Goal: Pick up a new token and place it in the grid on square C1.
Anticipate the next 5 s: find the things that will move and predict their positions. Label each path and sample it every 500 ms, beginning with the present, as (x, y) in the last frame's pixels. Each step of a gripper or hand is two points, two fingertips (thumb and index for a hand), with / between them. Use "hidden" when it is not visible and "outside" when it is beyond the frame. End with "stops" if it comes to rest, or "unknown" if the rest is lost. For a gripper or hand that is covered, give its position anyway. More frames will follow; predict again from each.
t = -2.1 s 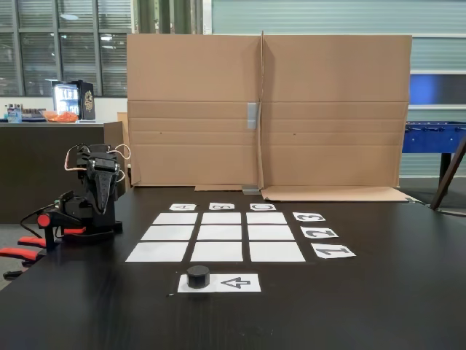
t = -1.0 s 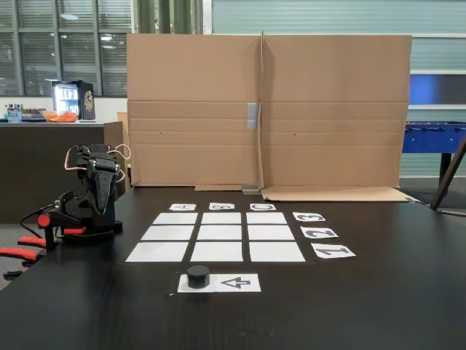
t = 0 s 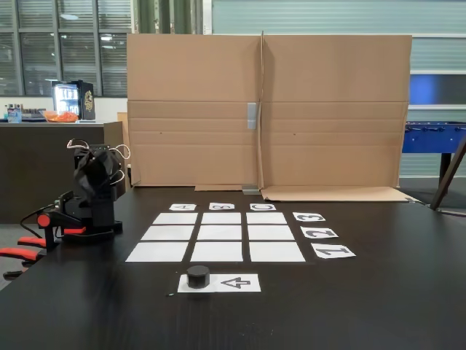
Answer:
black robot gripper: (90, 197)/(92, 195) (84, 177)/(90, 175) (90, 198)/(115, 185) (102, 219)/(139, 201) (126, 237)/(164, 219) (147, 246)/(187, 229) (161, 254)/(200, 237) (175, 263)/(214, 245) (182, 274)/(221, 255) (181, 280)/(222, 262) (182, 270)/(206, 262)

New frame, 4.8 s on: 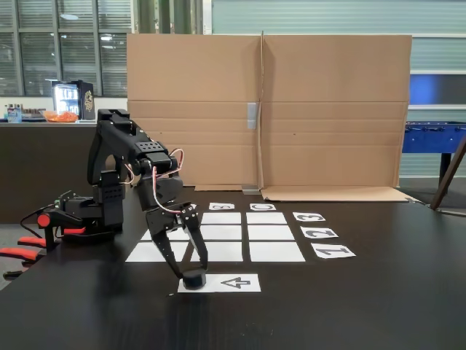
black cylindrical token: (194, 279) (197, 259) (208, 231) (226, 216) (242, 218) (255, 230) (267, 239) (269, 244) stops
black robot gripper: (181, 278)/(205, 270) (183, 258)/(207, 250) (194, 232)/(217, 222) (213, 218)/(233, 207) (231, 220)/(249, 210) (245, 231)/(261, 222) (258, 239)/(276, 226) (260, 240)/(291, 213) (268, 201)/(298, 164) (240, 139)/(271, 96) (205, 118)/(242, 68)

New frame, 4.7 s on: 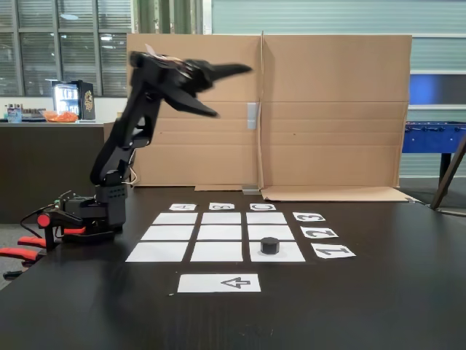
black robot gripper: (218, 115)/(253, 69) (196, 119)/(235, 68) (174, 123)/(218, 66) (177, 63)/(201, 13) (164, 59)/(189, 6) (151, 67)/(177, 13) (134, 122)/(162, 74) (117, 178)/(147, 136) (107, 213)/(133, 180) (106, 219)/(122, 198) (105, 225)/(111, 217)
passerby's hand: outside outside (14, 116)/(12, 121) (31, 146)/(27, 153) (87, 153)/(84, 159) (132, 157)/(130, 163) outside outside outside outside outside

